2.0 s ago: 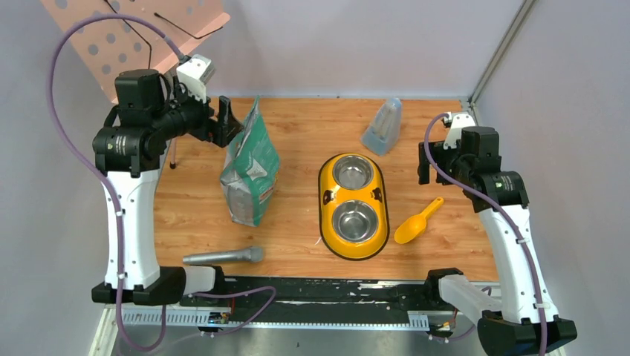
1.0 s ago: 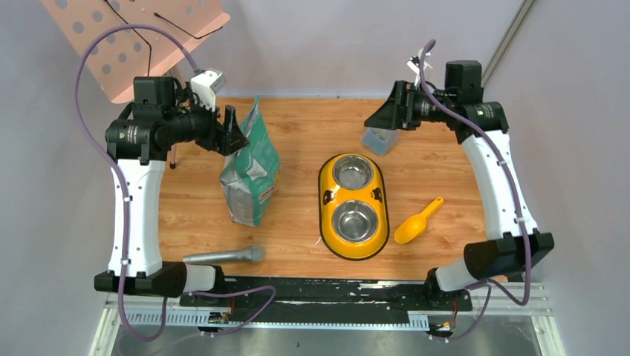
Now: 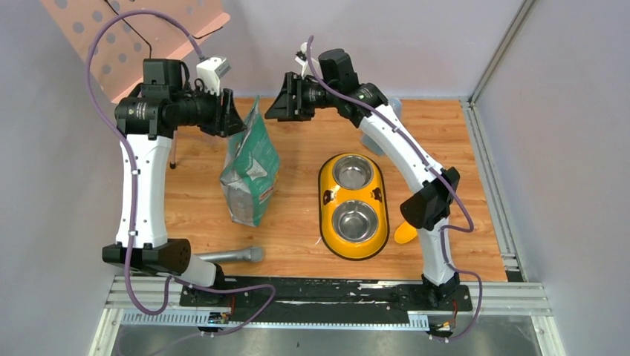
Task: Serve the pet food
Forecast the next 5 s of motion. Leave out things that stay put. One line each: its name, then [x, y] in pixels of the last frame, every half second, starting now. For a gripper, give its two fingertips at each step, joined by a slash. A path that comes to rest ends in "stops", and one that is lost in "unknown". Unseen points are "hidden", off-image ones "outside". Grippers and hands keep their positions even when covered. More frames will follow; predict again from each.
green pet food bag: [250, 166] [250, 166] [250, 166] [250, 166] [250, 166] [250, 166] [251, 166] [253, 166] [255, 166] [265, 163] [263, 162]
robot's left gripper: [237, 125]/[247, 128] [247, 129]/[251, 130] [240, 127]/[255, 130] [250, 125]/[252, 126] [246, 124]/[250, 125] [245, 127]/[245, 127] [247, 129]/[247, 129] [246, 129]/[246, 129] [244, 129]/[244, 129] [228, 103]/[228, 103] [243, 110]/[259, 116]
robot's right gripper: [265, 117]/[276, 120] [251, 126]/[258, 128] [249, 125]/[255, 126] [248, 122]/[252, 123] [246, 121]/[250, 122] [246, 121]/[249, 122] [244, 124]/[245, 124] [250, 125]/[250, 125] [260, 125]/[261, 125] [296, 120]/[296, 120] [276, 115]/[289, 109]

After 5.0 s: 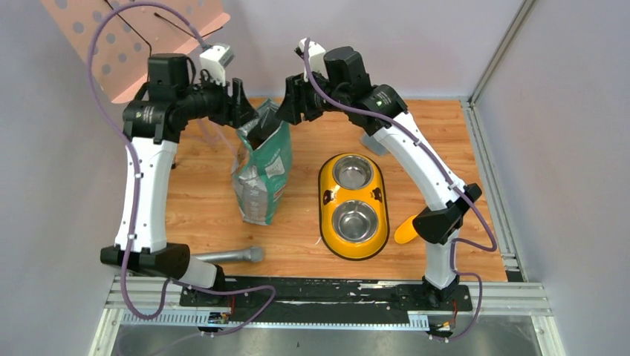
robot's left gripper: [241, 108]/[258, 114] [256, 118]/[264, 121] [244, 108]/[244, 108] [232, 94]/[253, 104] [242, 122]/[257, 126] [244, 124]/[244, 124] [247, 125]/[247, 125] [243, 108]/[257, 113] [238, 77]/[263, 92] [248, 72]/[268, 103] [274, 70]/[291, 102]
robot's right gripper: [277, 116]/[289, 110] [268, 114]/[276, 111] [279, 102]/[280, 102] [268, 106]/[276, 102] [255, 124]/[265, 118] [265, 117]/[276, 111] [262, 106]/[282, 96] [288, 95]/[308, 86] [344, 102]/[368, 95] [426, 182]/[447, 186] [434, 198]/[448, 214]

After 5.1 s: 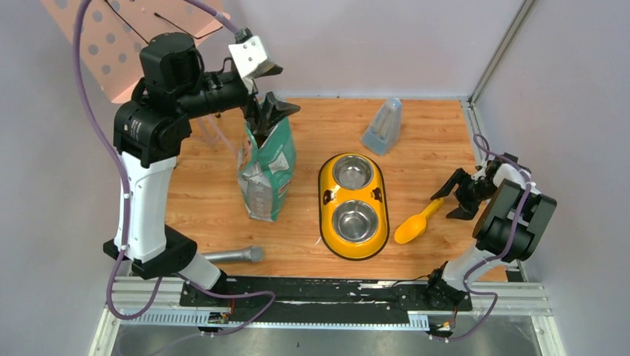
yellow plastic scoop: [416, 223] [416, 223] [413, 219] [427, 164] [408, 101] [402, 80] [392, 82] [392, 85] [388, 106] [383, 110] [390, 105]
robot's left gripper: [284, 72]/[300, 107] [306, 90]/[318, 128] [325, 100]/[334, 138] [350, 99]/[358, 135] [365, 107]/[374, 126] [374, 84]/[384, 100] [381, 70]/[388, 79] [385, 75]/[385, 75] [379, 100]/[379, 100] [379, 100]/[379, 100] [385, 97]/[385, 97]
robot's right gripper: [431, 198]/[445, 214] [424, 200]/[432, 214] [422, 204]/[424, 208] [442, 138]/[444, 142] [421, 72]/[425, 71] [412, 51]/[416, 51] [404, 52]/[408, 52] [404, 53]/[408, 53] [407, 72]/[415, 68] [394, 92]/[397, 91] [392, 92]/[394, 91]

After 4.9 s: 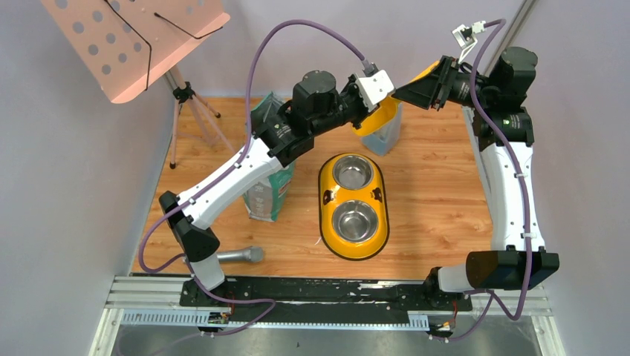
yellow plastic scoop: [390, 105] [389, 105] [389, 105] [389, 107] [391, 109] [392, 112] [392, 110] [391, 113] [392, 122] [396, 122] [361, 97]
robot's left gripper: [385, 97]/[385, 97] [385, 97]/[385, 97] [385, 97]/[385, 97] [388, 93]/[388, 93] [387, 99]/[387, 99] [387, 102]/[387, 102] [388, 100]/[388, 100] [388, 103]/[388, 103] [368, 85]/[383, 113] [250, 70]/[275, 92] [253, 114]/[266, 124]
robot's right gripper: [392, 93]/[394, 91] [392, 91]/[394, 90] [392, 91]/[394, 90] [397, 87]/[399, 85] [407, 84]/[410, 81] [409, 89]/[412, 87] [401, 97]/[402, 96] [402, 93]/[403, 93] [402, 101]/[404, 100] [400, 107]/[405, 105] [361, 88]/[365, 83]

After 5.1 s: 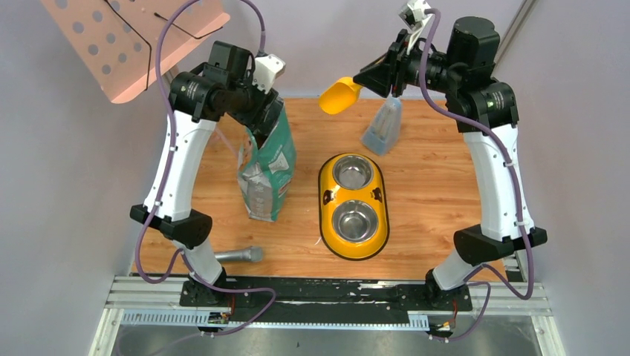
green pet food bag: [267, 159] [266, 159] [273, 160] [279, 163] [280, 166] [276, 167] [274, 167] [278, 162] stops
yellow plastic scoop: [351, 89] [329, 88] [304, 104] [295, 130] hidden hidden hidden hidden [295, 123] [309, 114] [310, 110]
robot's left gripper: [251, 113]/[263, 122] [248, 121]/[248, 121] [258, 122]/[258, 122] [278, 126]/[278, 126] [282, 123]/[282, 123] [284, 121]/[284, 121] [284, 119]/[284, 119] [279, 115]/[279, 115] [272, 112]/[272, 112] stops
robot's right gripper: [355, 78]/[359, 73] [331, 79]/[335, 73] [296, 92]/[299, 85] [292, 122]/[295, 116] [290, 133]/[293, 128] [281, 143]/[283, 138] [282, 145]/[283, 141] [292, 129]/[294, 129] [296, 113]/[299, 113] [320, 96]/[322, 98] [326, 100]/[327, 105]

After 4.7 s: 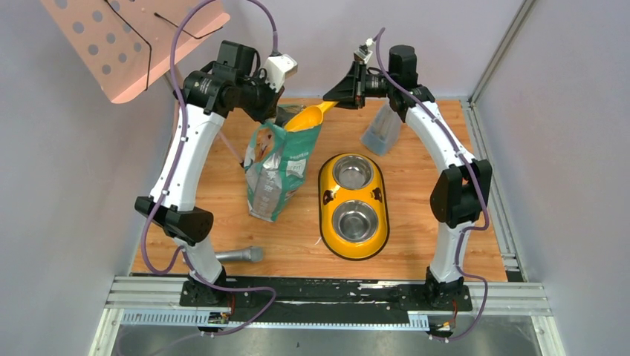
green pet food bag: [280, 161] [278, 161] [278, 162] [277, 161] [275, 163] [269, 169] [266, 172] [268, 175] [277, 175] [279, 166] [278, 164]
yellow plastic scoop: [312, 115] [308, 106] [312, 109] [296, 115] [282, 125] hidden hidden hidden hidden hidden hidden
robot's right gripper: [324, 98]/[325, 102] [325, 87]/[325, 92] [329, 94]/[330, 99] [298, 94]/[300, 91] [278, 123]/[280, 117] [266, 145]/[267, 139] [261, 155]/[262, 149] [263, 156]/[264, 151] [277, 149]/[279, 148] [280, 126]/[282, 128] [281, 119]/[283, 121]

